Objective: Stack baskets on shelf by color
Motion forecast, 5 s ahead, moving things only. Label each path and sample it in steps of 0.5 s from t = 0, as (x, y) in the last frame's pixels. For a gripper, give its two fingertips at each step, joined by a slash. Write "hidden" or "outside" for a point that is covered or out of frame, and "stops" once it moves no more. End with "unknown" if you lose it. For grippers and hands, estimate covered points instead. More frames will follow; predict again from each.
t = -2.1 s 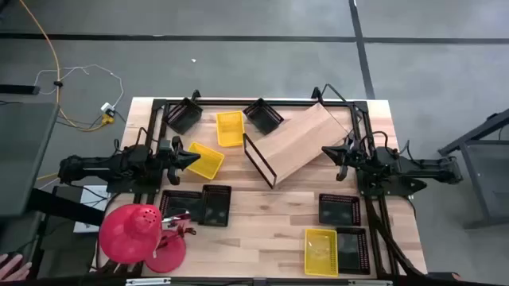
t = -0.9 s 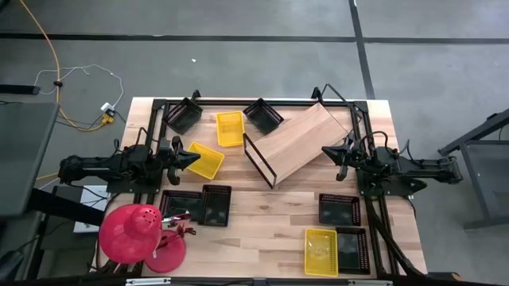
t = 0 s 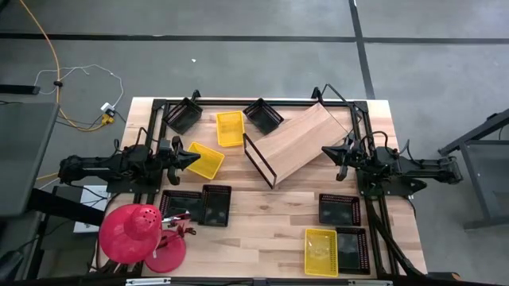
black plastic basket: (183, 116) (183, 116) (183, 116) (183, 116) (183, 116) (183, 116) (183, 116) (183, 116) (183, 116) (183, 116) (195, 110)
robot's left gripper: (200, 156)/(200, 156) (200, 153)/(200, 153) (195, 139)/(195, 139) (200, 123)/(207, 130) (201, 122)/(209, 128) (182, 126)/(192, 127) (170, 131)/(180, 127) (168, 130)/(177, 125) (168, 132)/(176, 126) (169, 131)/(176, 125) (171, 124)/(171, 124)

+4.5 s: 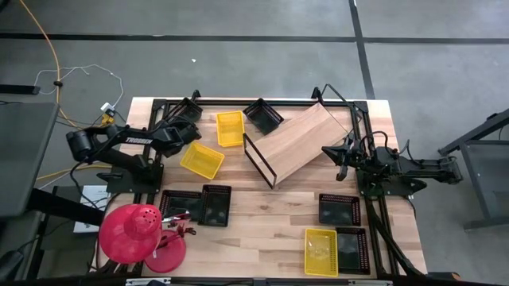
black plastic basket: (183, 116) (195, 110) (207, 104) (221, 102) (241, 118) (261, 133) (274, 138) (276, 129) (281, 122) (285, 133) (285, 143)
robot's left gripper: (169, 131)/(176, 125) (171, 124)/(171, 124) (176, 104)/(176, 104) (210, 100)/(210, 100) (245, 102)/(245, 102) (259, 122)/(259, 122) (261, 126)/(261, 126) (260, 116)/(260, 116) (265, 104)/(265, 104) (273, 124)/(273, 124) (271, 132)/(271, 132)

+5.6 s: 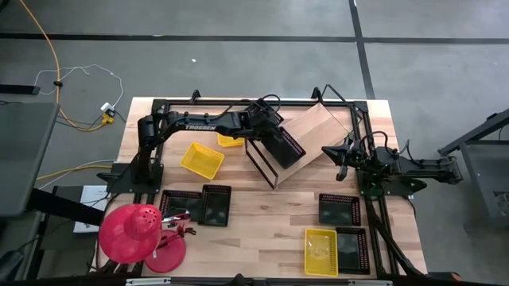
robot's left gripper: (270, 132)/(272, 134) (267, 113)/(272, 119) (257, 126)/(261, 135) (233, 143)/(235, 152) (217, 149)/(218, 158) (218, 156)/(219, 164) (207, 150)/(208, 154) (204, 157)/(204, 157) stops
robot's right gripper: (322, 148)/(322, 148) (322, 148)/(322, 148) (322, 148)/(322, 148) (322, 148)/(322, 148) (322, 148)/(322, 148) (324, 145)/(324, 145) (325, 144)/(325, 144) (325, 144)/(325, 144) (317, 137)/(317, 137) (302, 134)/(302, 134) (292, 137)/(292, 137)

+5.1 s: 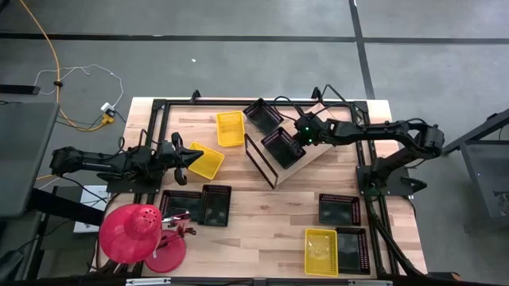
black plastic basket: (340, 210) (340, 210) (340, 210) (340, 210) (340, 210) (340, 210) (340, 210) (340, 210) (341, 210) (338, 205) (330, 190)
robot's right gripper: (291, 138)/(291, 138) (289, 144)/(289, 144) (284, 141)/(284, 141) (290, 136)/(290, 136) (324, 185)/(324, 185) (347, 206)/(347, 206) (359, 206)/(364, 204) (357, 206)/(367, 202) (353, 208)/(363, 205) (357, 205)/(358, 205) (343, 175)/(343, 175)

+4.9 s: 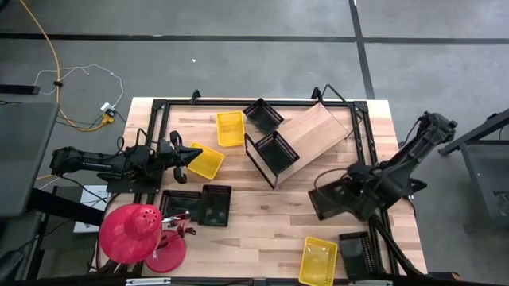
black plastic basket: (333, 199) (316, 153) (305, 136) (287, 132) (282, 145) (283, 135) (286, 129) (297, 136) (290, 145) (285, 154) (285, 157)
robot's right gripper: (346, 183)/(347, 183) (333, 142)/(333, 142) (323, 129)/(323, 129) (306, 129)/(306, 129) (298, 140)/(298, 140) (306, 134)/(306, 134) (296, 108)/(296, 108) (285, 125)/(285, 125) (278, 134)/(278, 134) (274, 138)/(274, 138) (277, 142)/(277, 142)

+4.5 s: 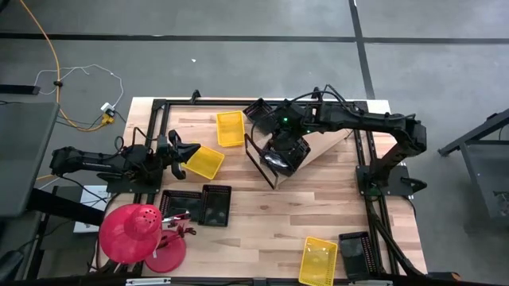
black plastic basket: (281, 152) (281, 152) (281, 152) (282, 153) (286, 153) (289, 154) (292, 155) stops
robot's right gripper: (274, 138)/(274, 138) (277, 142)/(277, 142) (272, 154)/(272, 154) (270, 153)/(270, 153) (275, 139)/(275, 139) (279, 139)/(279, 139) (281, 146)/(281, 146) (282, 146)/(279, 143) (294, 145)/(290, 137) (315, 146)/(317, 140) (321, 139)/(321, 139)

